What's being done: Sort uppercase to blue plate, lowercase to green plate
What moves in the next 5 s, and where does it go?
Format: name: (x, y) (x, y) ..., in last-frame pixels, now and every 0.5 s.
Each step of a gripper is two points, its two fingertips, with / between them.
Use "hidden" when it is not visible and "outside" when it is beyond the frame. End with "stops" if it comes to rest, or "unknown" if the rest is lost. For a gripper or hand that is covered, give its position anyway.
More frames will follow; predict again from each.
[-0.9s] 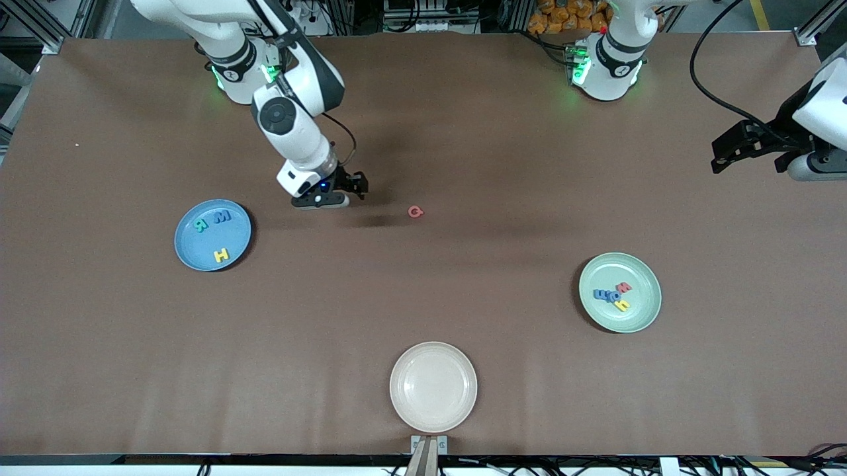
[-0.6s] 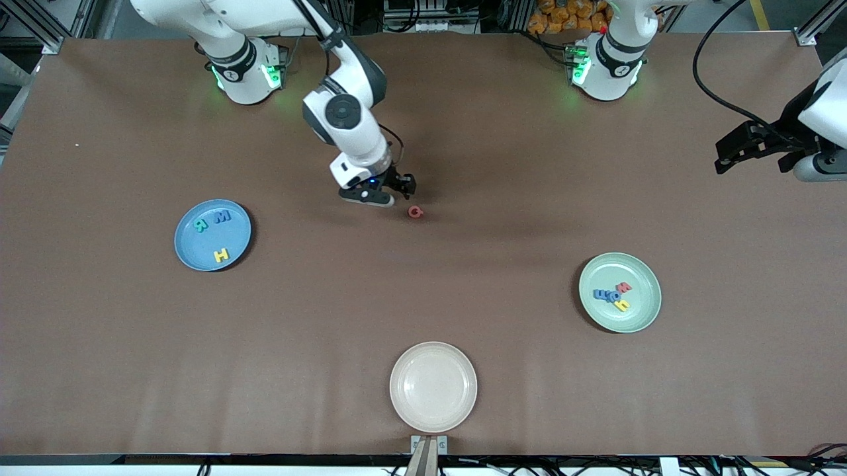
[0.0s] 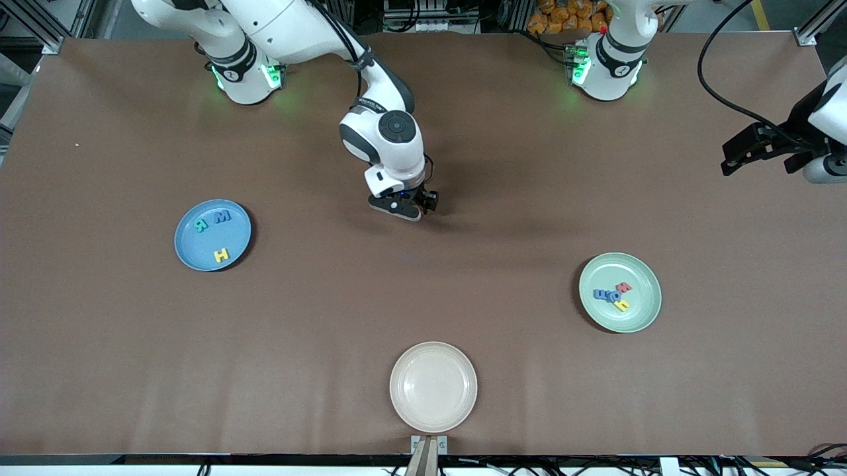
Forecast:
red letter G: hidden hidden hidden hidden hidden hidden hidden hidden (215, 231) (234, 229) (234, 229)
robot's right gripper: (400, 203)/(425, 211) (405, 207)/(428, 214) (409, 208)/(425, 213) (409, 209)/(423, 212) (407, 211)/(421, 215) (376, 232)/(390, 235) (316, 248)/(331, 247) (222, 249)/(238, 245) (209, 228)/(224, 225) (222, 223)/(239, 219) (206, 231)/(236, 224)

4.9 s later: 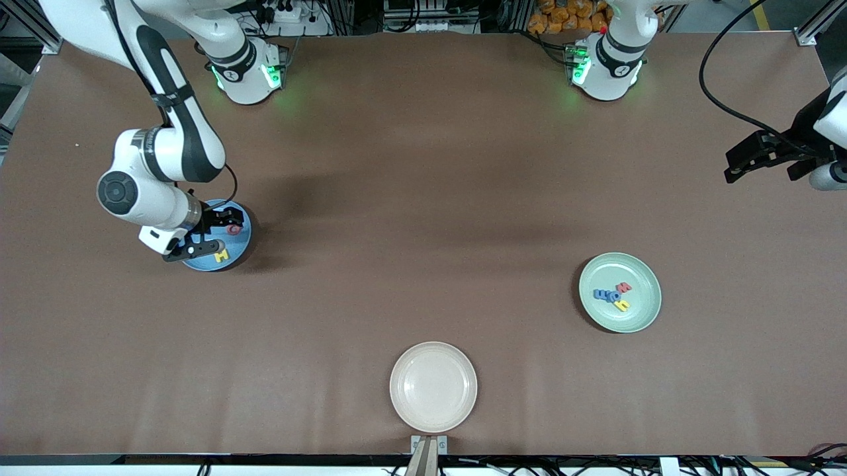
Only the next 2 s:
robot's right gripper: (209, 230)/(239, 223) (158, 227)/(193, 219) (84, 197)/(129, 187) (71, 196)/(118, 188) (69, 198)/(116, 189)

